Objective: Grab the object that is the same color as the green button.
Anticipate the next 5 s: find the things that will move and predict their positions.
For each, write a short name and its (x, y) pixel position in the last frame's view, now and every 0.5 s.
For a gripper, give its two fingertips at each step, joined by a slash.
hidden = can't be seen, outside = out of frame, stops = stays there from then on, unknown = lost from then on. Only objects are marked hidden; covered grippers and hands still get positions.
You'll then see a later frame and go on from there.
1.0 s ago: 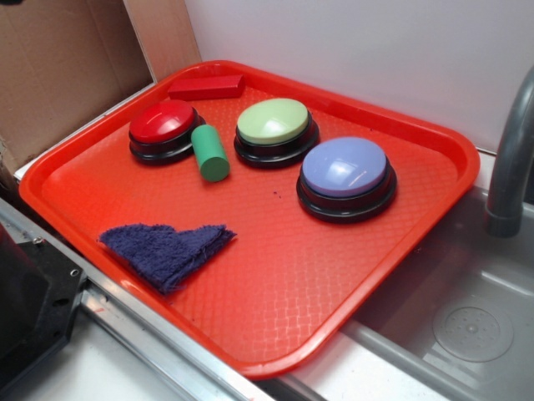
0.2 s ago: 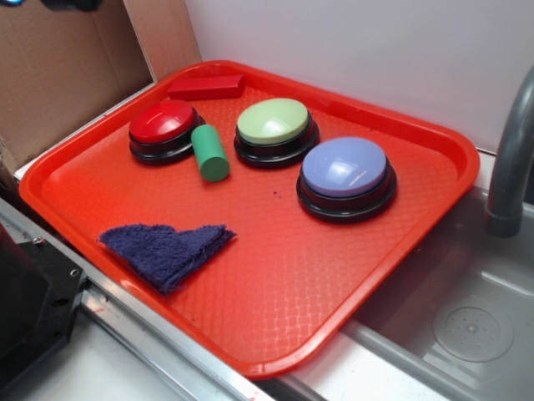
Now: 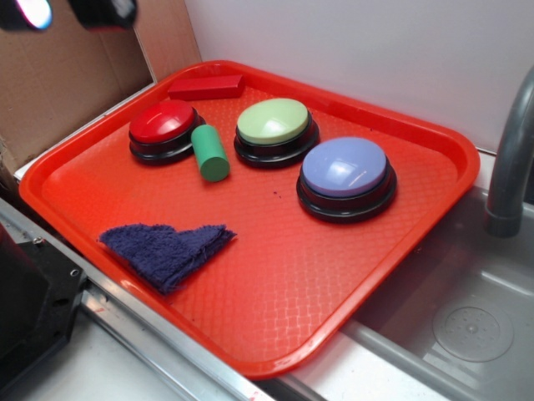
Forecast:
green cylinder block: (209, 153) (209, 153) (209, 153) (204, 154) (200, 154) (195, 155) (194, 155) (194, 154) (175, 126) (136, 63) (112, 25)
robot's right gripper: (49, 30)/(117, 25) (109, 85)/(178, 65) (151, 133)/(214, 118) (163, 160)/(223, 149) (170, 166)/(228, 156) (158, 167)/(214, 162) (167, 181)/(220, 180) (176, 181)/(217, 179) (166, 153)/(212, 151) (115, 81)/(163, 75) (75, 45)/(119, 34)

